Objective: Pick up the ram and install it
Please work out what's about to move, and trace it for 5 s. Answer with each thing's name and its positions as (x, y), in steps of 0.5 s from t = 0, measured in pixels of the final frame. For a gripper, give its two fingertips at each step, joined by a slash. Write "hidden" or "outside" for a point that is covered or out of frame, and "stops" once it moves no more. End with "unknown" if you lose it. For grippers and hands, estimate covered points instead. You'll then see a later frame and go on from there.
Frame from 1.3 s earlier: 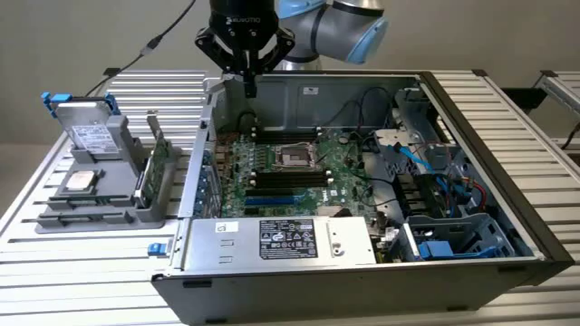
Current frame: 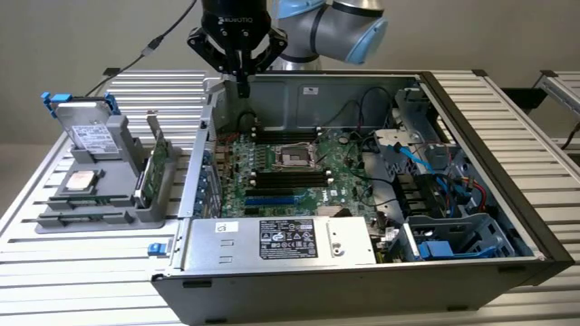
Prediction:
gripper: (245, 93)/(245, 93) (228, 94)/(227, 94) (211, 95)/(210, 95) (195, 98)/(194, 98) (179, 100)/(179, 100) (164, 102)/(164, 102) (149, 103)/(149, 103) (133, 105)/(133, 105) (118, 106)/(118, 106) (103, 107)/(103, 107) (88, 109)/(88, 109)

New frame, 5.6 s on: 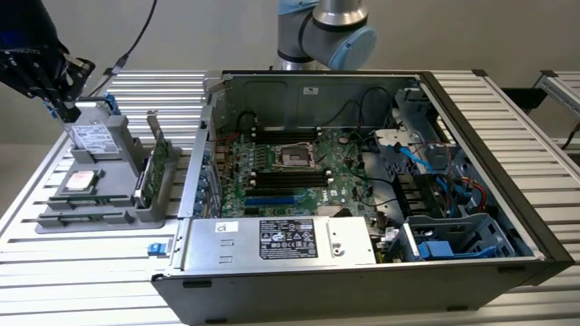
gripper: (74, 115)/(74, 115) (65, 121)/(65, 121) (57, 127)/(56, 127) (53, 132)/(52, 132) stops

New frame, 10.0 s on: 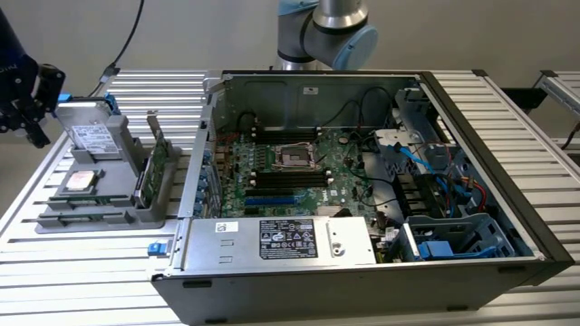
gripper: (40, 141)/(40, 141) (40, 142)/(40, 142) (39, 142)/(39, 143) (41, 144)/(41, 144) (42, 146)/(42, 146) (44, 148)/(44, 148) (46, 150)/(46, 150) (48, 152)/(48, 152) (51, 154)/(50, 154) (51, 154)/(51, 154) (54, 149)/(49, 159)

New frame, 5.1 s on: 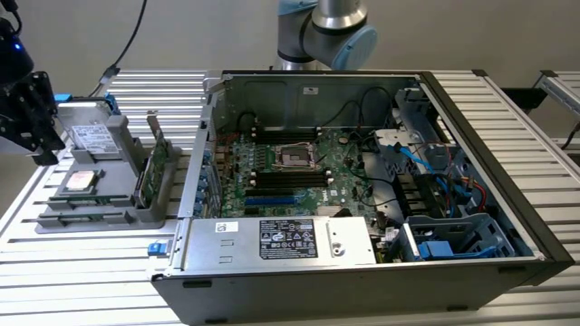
gripper: (55, 150)/(50, 160) (57, 152)/(51, 165) (58, 156)/(51, 169) (60, 161)/(54, 174) (63, 165)/(57, 178) (66, 170)/(60, 183) (68, 175)/(62, 188) (71, 179)/(65, 192) (73, 184)/(68, 197) (77, 189)/(72, 203) (81, 195)/(76, 208)

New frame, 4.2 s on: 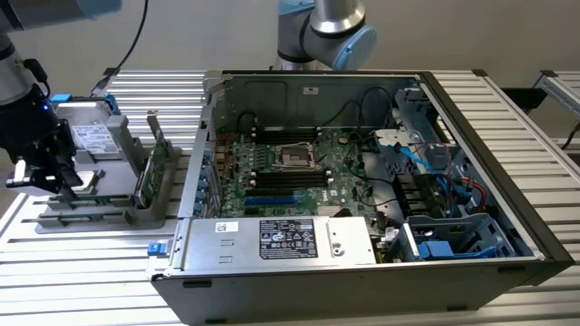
gripper: (74, 186)/(69, 199) (78, 191)/(73, 205) (82, 196)/(78, 209) (86, 200)/(81, 213) (88, 203)/(84, 216) (91, 206)/(87, 219) (94, 206)/(90, 219) (94, 208)/(90, 221) (95, 210)/(91, 222) (95, 210)/(91, 223) (94, 215)/(93, 218)

